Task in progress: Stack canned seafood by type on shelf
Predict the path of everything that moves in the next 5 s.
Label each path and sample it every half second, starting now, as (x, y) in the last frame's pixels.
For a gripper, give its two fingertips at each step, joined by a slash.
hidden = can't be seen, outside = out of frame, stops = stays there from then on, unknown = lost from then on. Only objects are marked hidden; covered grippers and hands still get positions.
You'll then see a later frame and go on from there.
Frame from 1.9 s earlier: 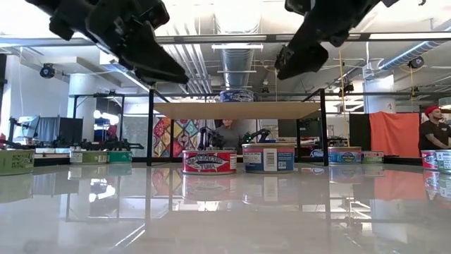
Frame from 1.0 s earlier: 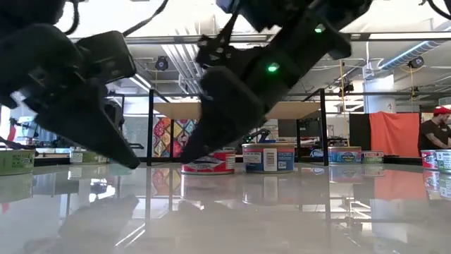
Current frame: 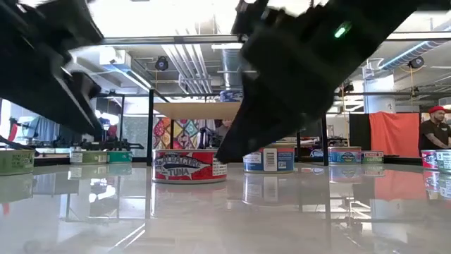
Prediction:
red tuna can: (190, 166) (189, 166) (190, 166) (189, 166) (197, 166) (204, 166) (206, 151) (224, 87) (277, 66) (275, 84) (277, 97)
robot's left gripper: (103, 136)/(93, 133) (155, 149)/(153, 149) (201, 148)/(202, 151) (140, 134)/(136, 134) (161, 169)/(159, 171) (181, 167)/(181, 170) (177, 161)/(177, 164) (136, 133)/(132, 130) (146, 105)/(141, 98) (149, 101)/(146, 94) (165, 84)/(166, 76)
robot's right gripper: (222, 161)/(245, 148) (193, 166)/(215, 159) (189, 171)/(208, 166) (200, 185)/(215, 175) (196, 182)/(208, 169) (201, 184)/(213, 172) (200, 177)/(215, 170) (226, 81)/(232, 91) (282, 73)/(286, 73) (278, 94)/(281, 96) (281, 100)/(283, 97)

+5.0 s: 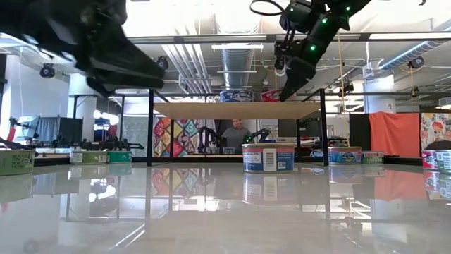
red tuna can: (438, 160) (438, 160) (438, 160) (438, 160) (438, 160) (438, 160) (438, 160) (438, 160) (438, 160) (434, 160) (409, 161)
robot's left gripper: (165, 84)/(166, 76) (184, 84)/(189, 76) (203, 51)/(209, 39) (251, 62)/(258, 57) (268, 81)/(275, 78) (262, 95)/(269, 93) (264, 83)/(270, 81) (231, 32)/(234, 25) (173, 21)/(161, 6) (184, 35)/(172, 19) (193, 34)/(181, 19)
robot's right gripper: (281, 100)/(283, 97) (282, 95)/(282, 95) (278, 95)/(280, 97) (277, 95)/(279, 97) (276, 95)/(278, 97) (275, 94)/(278, 97) (280, 79)/(283, 83) (298, 54)/(297, 62) (375, 111)/(400, 112) (413, 161)/(442, 146) (380, 156)/(410, 153)

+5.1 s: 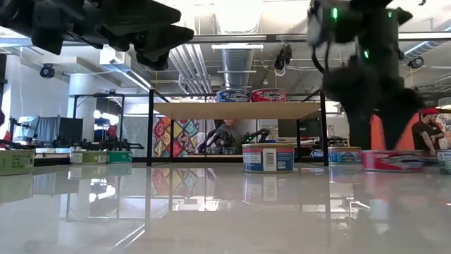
red tuna can: (393, 161) (364, 162) (337, 163) (317, 164) (309, 165) (303, 166) (300, 166) (300, 166) (291, 111) (282, 56) (271, 48)
robot's left gripper: (193, 33)/(182, 18) (193, 32)/(182, 17) (194, 30)/(183, 15) (205, 70)/(195, 55) (225, 132)/(222, 123) (219, 167)/(221, 165) (253, 173)/(260, 174) (260, 165)/(269, 166) (260, 165)/(269, 166) (209, 126)/(212, 122) (190, 115)/(191, 112)
robot's right gripper: (364, 144)/(394, 150) (346, 141)/(371, 140) (327, 135)/(356, 154) (349, 110)/(334, 133) (386, 161)/(357, 155) (348, 173)/(320, 160) (321, 185)/(297, 171) (311, 181)/(294, 171) (308, 178)/(292, 169) (304, 74)/(292, 88) (271, 54)/(275, 53)

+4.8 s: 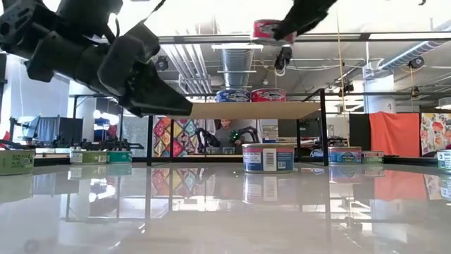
red tuna can: (273, 32) (267, 72) hidden hidden hidden hidden hidden hidden hidden hidden hidden
robot's left gripper: (192, 112)/(193, 108) (193, 110)/(195, 107) (199, 99)/(202, 96) (202, 74)/(206, 72) (236, 51)/(240, 48) (258, 75)/(261, 74) (267, 94)/(269, 92) (265, 103)/(267, 102) (266, 98)/(268, 96) (239, 57)/(239, 54) (222, 96)/(225, 95)
robot's right gripper: (274, 41)/(276, 45) (267, 77)/(271, 76) (270, 100)/(273, 101) (269, 100)/(272, 101) (268, 102)/(268, 102) (267, 102)/(269, 102) (266, 101)/(267, 102) (270, 103)/(269, 104) (273, 91)/(273, 90) (275, 82)/(273, 88) (270, 90)/(268, 95)

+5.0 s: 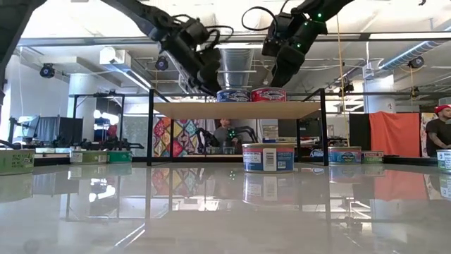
red tuna can: (268, 97) (264, 97) stops
blue tuna can: (234, 97) (228, 97) stops
green tuna can: (11, 162) (11, 162) (11, 162) (11, 162) (11, 162) (11, 162) (11, 162) (11, 162) (11, 162) (11, 162) (30, 163)
robot's left gripper: (222, 96)/(225, 95) (229, 99)/(231, 98) (229, 92)/(231, 91) (198, 83)/(200, 80) (201, 101)/(203, 99) (208, 97)/(210, 95) (203, 76)/(205, 74) (128, 64)/(129, 62) (75, 118)/(76, 114) (17, 127)/(16, 126) outside
robot's right gripper: (270, 90)/(268, 95) (264, 97)/(262, 103) (259, 94)/(257, 100) (273, 91)/(273, 90) (280, 105)/(279, 102) (276, 106)/(275, 103) (278, 95)/(279, 92) (271, 36)/(269, 46) outside/(268, 18) (276, 17)/(262, 43) (294, 12)/(272, 45)

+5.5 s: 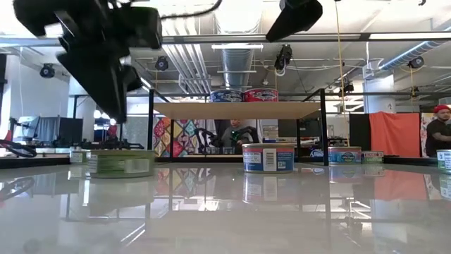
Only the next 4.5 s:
green tuna can: (121, 164) (130, 164) (138, 165) (174, 166) (210, 167) (245, 167) (245, 167) (245, 167) (256, 167) (258, 167)
robot's left gripper: (122, 122)/(117, 118) (104, 136)/(102, 140) (109, 152)/(107, 152) (108, 147)/(103, 147) (136, 158)/(131, 155) (241, 146)/(236, 142) (177, 125)/(173, 123) (179, 154)/(175, 154) (218, 187)/(217, 190) (224, 183)/(223, 185)
robot's right gripper: (289, 5)/(269, 39) (286, 13)/(268, 46) (284, 11)/(267, 47) (286, 20)/(270, 54) (307, 74)/(289, 108) (339, 139)/(321, 156) (329, 170)/(318, 163) (282, 173)/(281, 159) (260, 190)/(263, 175) (258, 189)/(258, 176)

